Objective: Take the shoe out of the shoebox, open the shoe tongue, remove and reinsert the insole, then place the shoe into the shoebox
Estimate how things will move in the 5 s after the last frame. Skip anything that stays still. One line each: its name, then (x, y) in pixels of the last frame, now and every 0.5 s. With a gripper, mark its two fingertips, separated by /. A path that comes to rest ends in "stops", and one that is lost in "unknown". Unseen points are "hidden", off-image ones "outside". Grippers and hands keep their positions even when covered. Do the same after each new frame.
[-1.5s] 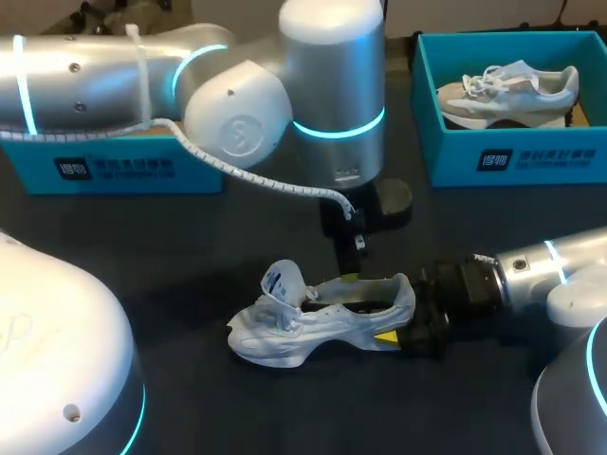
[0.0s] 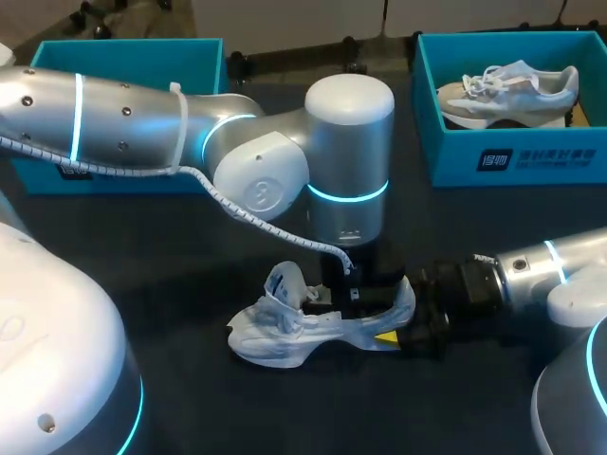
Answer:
blue and black insole: (324, 320) hidden hidden hidden hidden (328, 312) (328, 309) (333, 306) (339, 302) stops
robot's left gripper: (341, 326)/(341, 329) (338, 321)/(340, 337) (338, 319)/(341, 331) (338, 312)/(340, 319) (347, 313)/(348, 315) (338, 299)/(338, 300) (334, 294)/(334, 295) (331, 288)/(332, 289) (354, 280)/(356, 285) (362, 276)/(369, 301) (360, 273)/(367, 296)

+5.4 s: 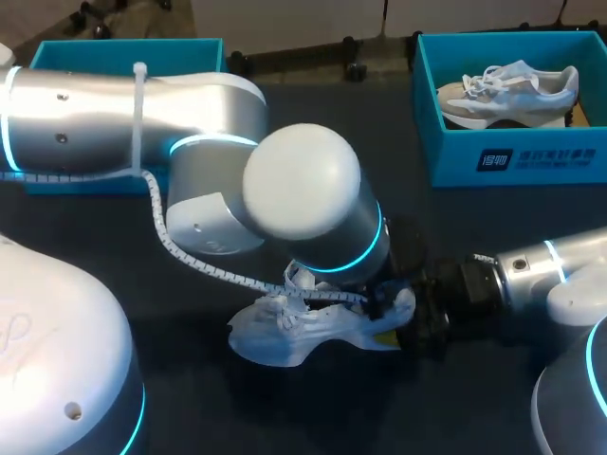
blue and black insole: (340, 301) (340, 301) (340, 301) (340, 301) (340, 301) (341, 300) (349, 293) (366, 281) (392, 233) (405, 195) (401, 161)
robot's left gripper: (376, 285)/(376, 286) (371, 288)/(376, 306) (366, 287)/(374, 311) (365, 280)/(375, 304) (366, 280)/(374, 299) (366, 281)/(373, 297) (378, 286)/(380, 289) (397, 257)/(398, 260) (419, 215)/(420, 217) (437, 172)/(439, 174) (421, 135)/(422, 137)

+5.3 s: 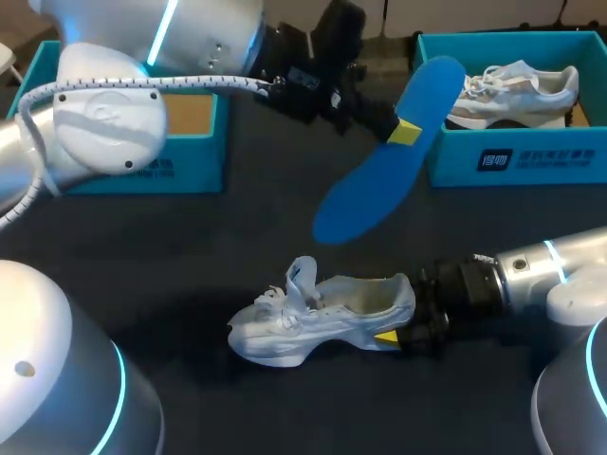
blue and black insole: (390, 155) (375, 119) (332, 102) (311, 96) (300, 93) stops
robot's left gripper: (415, 134)/(415, 136) (396, 93)/(397, 95) (345, 76)/(345, 78) (304, 57)/(303, 59) (311, 56)/(310, 58) stops
robot's right gripper: (375, 337)/(370, 300) (375, 337)/(370, 300) (375, 337)/(370, 300) (375, 337)/(370, 300) (376, 338)/(370, 300) (388, 340)/(382, 294) (403, 314)/(396, 269) (399, 311)/(393, 266) (397, 313)/(394, 267) (393, 313)/(390, 267) (385, 307)/(379, 260)

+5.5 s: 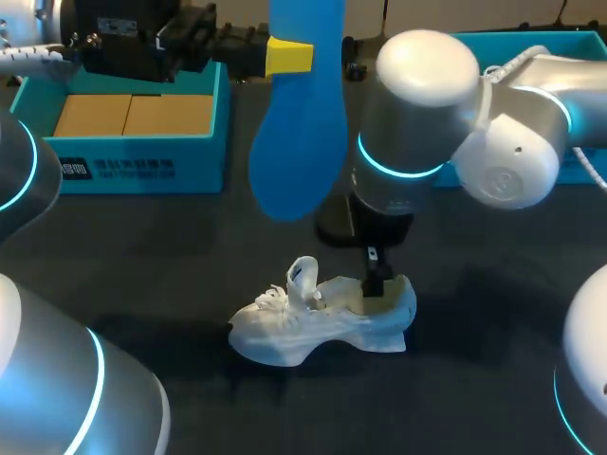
white sneaker: (322, 320) (322, 320) (322, 320) (321, 320) (311, 299) (312, 295) (315, 288) (327, 279) (335, 277) (335, 280) (337, 289)
robot's right gripper: (367, 295)/(359, 249) (354, 302)/(348, 258) (353, 304)/(350, 274) (349, 297)/(349, 296) (346, 287)/(346, 286) (348, 291)/(349, 289) (342, 286)/(343, 285) (354, 287)/(356, 287) (363, 293)/(365, 293) (354, 300)/(356, 300) (356, 306)/(358, 307)

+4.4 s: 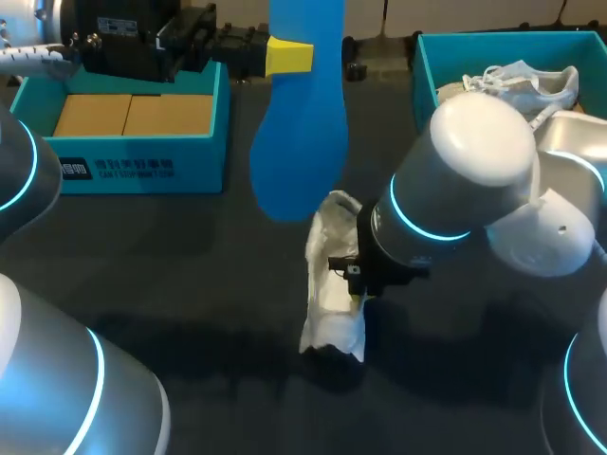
white sneaker: (335, 279) (337, 288) (338, 293) stops
blue and black insole: (300, 93) (300, 93) (300, 93) (300, 93) (300, 93) (300, 93) (300, 93) (300, 93) (301, 92) (303, 97) (305, 107)
robot's left gripper: (311, 56)/(310, 58) (311, 56)/(310, 58) (311, 56)/(310, 58) (311, 56)/(310, 58) (311, 56)/(310, 58) (311, 56)/(310, 58) (311, 56)/(310, 58) (311, 56)/(310, 58) (311, 56)/(310, 58) (308, 69)/(308, 72) (305, 76)/(304, 80)
robot's right gripper: (355, 297)/(356, 297) (355, 305)/(357, 305) (358, 310)/(361, 311) (339, 291)/(377, 300) (375, 271)/(412, 293) (383, 251)/(413, 279) (397, 209)/(413, 244) (396, 195)/(407, 233) (391, 183)/(402, 221) stops

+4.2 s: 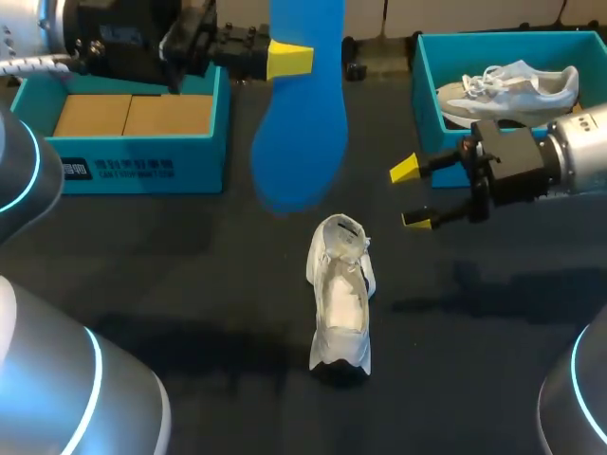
blue and black insole: (302, 91) (304, 101) (306, 111) (308, 121) (312, 138) (314, 169) (313, 187) (317, 195) (330, 202) (337, 205) (339, 207)
robot's left gripper: (311, 58)/(310, 60) (305, 72)/(305, 76) (306, 79)/(305, 83) (319, 124)/(318, 127) (322, 137)/(321, 140) (321, 184)/(320, 186) (318, 200)/(318, 202) (326, 211)/(325, 213) (341, 216)/(341, 217) (347, 224)/(347, 225) (349, 225)/(348, 226)
robot's right gripper: (391, 181)/(402, 219) (392, 181)/(402, 219) (392, 181)/(403, 219) (392, 181)/(403, 219) (392, 181)/(403, 219) (392, 181)/(403, 219) (392, 181)/(403, 219) (392, 181)/(402, 218) (376, 172)/(386, 207) (371, 170)/(380, 203) (365, 167)/(373, 200)

